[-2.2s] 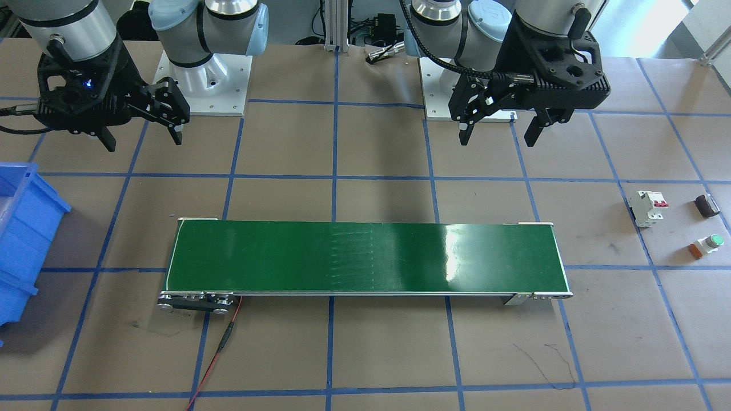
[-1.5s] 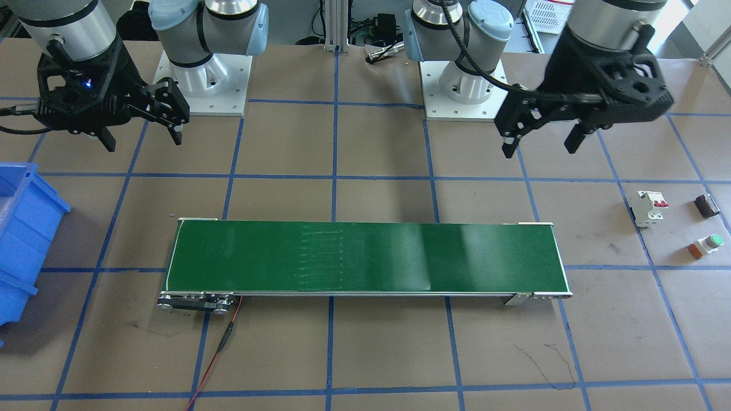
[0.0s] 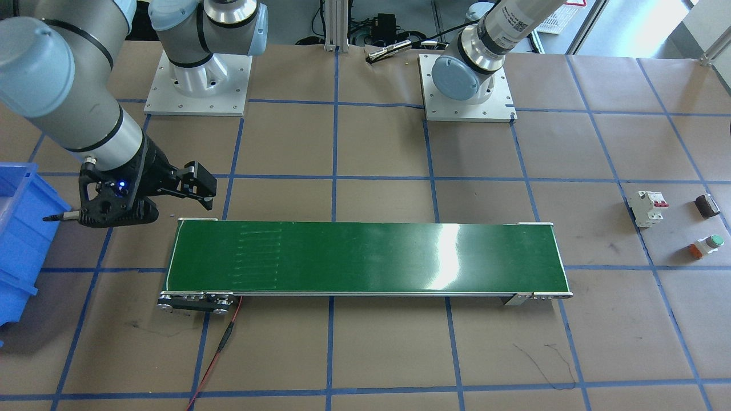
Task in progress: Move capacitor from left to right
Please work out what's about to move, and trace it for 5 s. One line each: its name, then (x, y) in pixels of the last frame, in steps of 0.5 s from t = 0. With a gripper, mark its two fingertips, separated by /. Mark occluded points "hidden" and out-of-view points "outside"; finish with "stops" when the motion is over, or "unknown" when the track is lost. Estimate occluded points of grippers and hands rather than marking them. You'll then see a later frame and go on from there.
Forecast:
black cylindrical capacitor: (707, 205) (707, 205) (707, 205) (707, 205) hidden hidden hidden hidden (607, 252) (575, 255) (543, 258)
robot's left gripper: outside outside/(717, 205) (729, 209)/(701, 214) (721, 211)/(694, 216) (710, 204)/(698, 207) outside/(720, 196) outside (688, 211)/(670, 212) (599, 251)/(582, 251) (555, 259)/(539, 259) (542, 255)/(526, 255)
robot's right gripper: (211, 206)/(159, 212) (233, 229)/(187, 231) (237, 242)/(193, 244) (246, 248)/(204, 251) (245, 250)/(202, 253) (243, 250)/(200, 252) (241, 247)/(198, 250) (232, 245)/(186, 248) (228, 244)/(182, 245) (231, 246)/(186, 246) (242, 250)/(199, 251)

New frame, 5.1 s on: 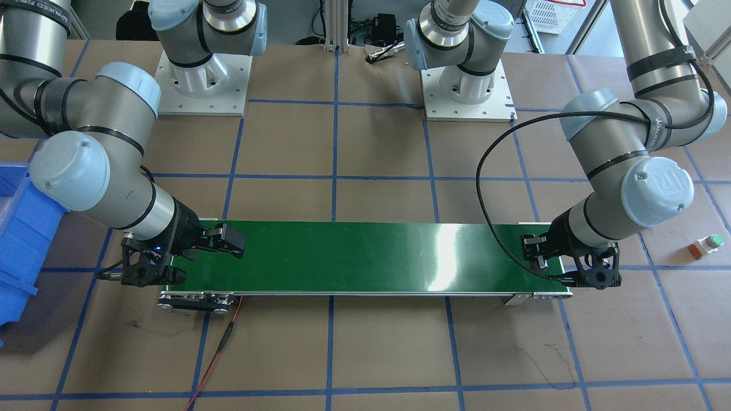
black cylindrical capacitor: (537, 258) (529, 258) (512, 258) (491, 257) (471, 257) (450, 257) (429, 257) (408, 257) (386, 257) (363, 257) (339, 256)
robot's left gripper: (540, 255)/(525, 255) (531, 256)/(516, 256) (525, 253)/(510, 255) (525, 241)/(485, 247) (523, 178)/(469, 178) (534, 132)/(472, 129) (537, 139)/(475, 136) stops
robot's right gripper: (242, 253)/(199, 255) (240, 260)/(197, 263) (242, 259)/(199, 263) (245, 257)/(203, 259) (247, 250)/(206, 253) (246, 255)/(204, 259) (252, 258)/(209, 266) (256, 259)/(212, 268) (258, 259)/(216, 267) (265, 255)/(223, 264) (270, 251)/(229, 259)

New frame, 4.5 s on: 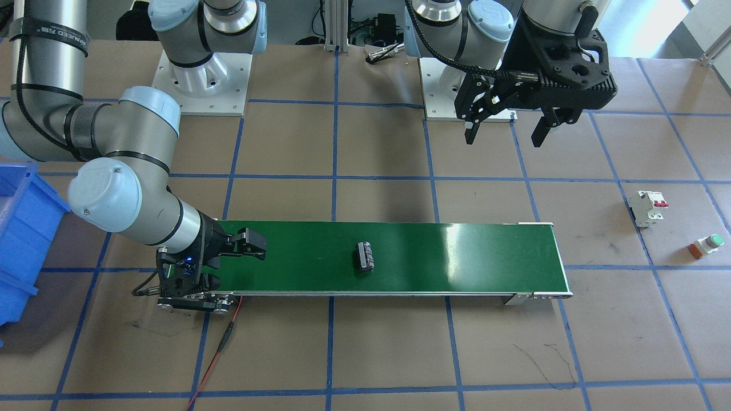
black cylindrical capacitor: (364, 257) (340, 256) (317, 256) (293, 256) (268, 257) (243, 258) (191, 255) (113, 250) (40, 245) hidden hidden
robot's right gripper: (264, 256)/(222, 264) (270, 251)/(229, 259) (273, 251)/(233, 259) (278, 251)/(238, 256) (279, 251)/(239, 256) (266, 252)/(234, 256) (233, 254)/(217, 256) (187, 252)/(168, 254) (57, 240)/(35, 240) outside outside

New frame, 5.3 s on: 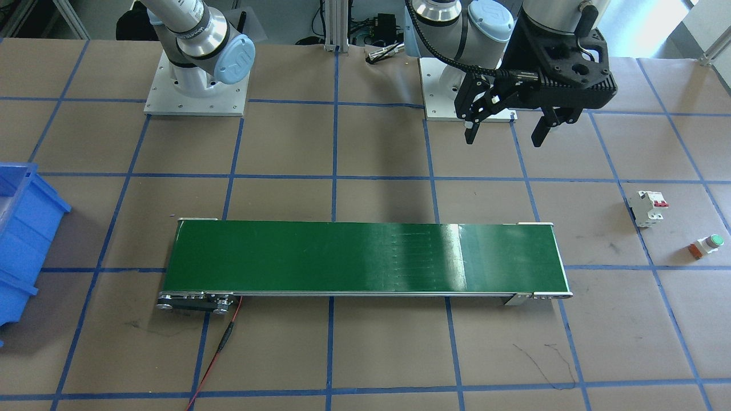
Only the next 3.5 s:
robot's right gripper: outside outside (3, 257)/outside outside outside (43, 199)/outside (148, 181)/(93, 173) (176, 143)/(121, 138)

